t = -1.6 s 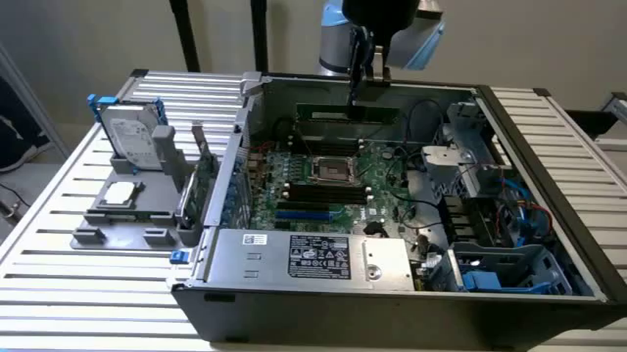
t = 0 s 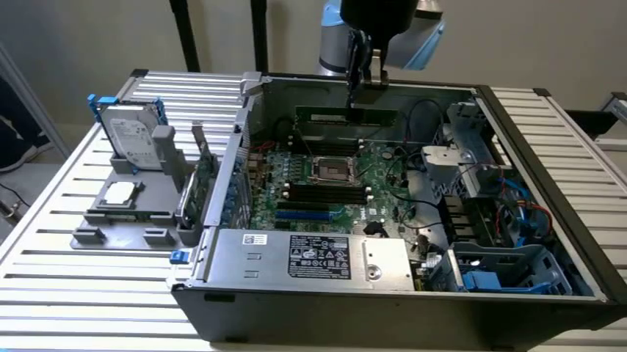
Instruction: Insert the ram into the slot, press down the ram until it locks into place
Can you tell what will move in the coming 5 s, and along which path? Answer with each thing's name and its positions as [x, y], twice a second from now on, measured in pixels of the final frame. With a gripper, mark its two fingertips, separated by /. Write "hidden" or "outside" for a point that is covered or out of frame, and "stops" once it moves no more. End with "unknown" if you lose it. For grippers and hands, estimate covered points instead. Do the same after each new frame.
green RAM stick: [346, 116] [343, 121] [340, 125] [336, 129] [335, 134] [334, 138] [334, 143] [333, 148] [333, 152] [334, 156] [334, 161]
gripper: [353, 113]/[353, 115] [350, 118]/[350, 120] [346, 123]/[346, 125] [343, 127]/[344, 129] [342, 132]/[342, 133] [341, 136]/[341, 138] [340, 141]/[340, 143] [339, 146]/[339, 148] [338, 151]/[338, 152] [338, 155]/[338, 157] [339, 160]/[339, 161]

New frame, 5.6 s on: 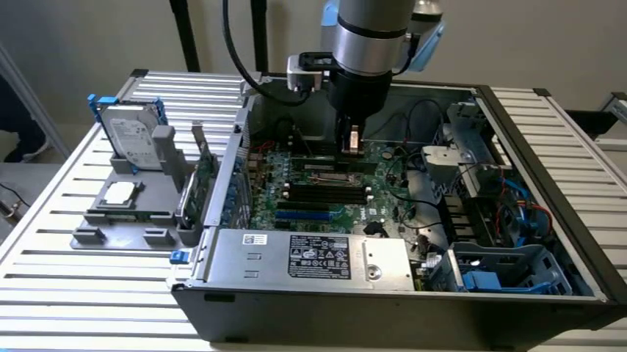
green RAM stick: [334, 165] [333, 171] [333, 176] [332, 180] [330, 184] [329, 186] stops
gripper: [338, 165]/[338, 167] [337, 170]/[338, 172] [337, 175]/[337, 177] [336, 180]/[336, 181] [335, 183]/[335, 185] [333, 186]/[333, 187] stops

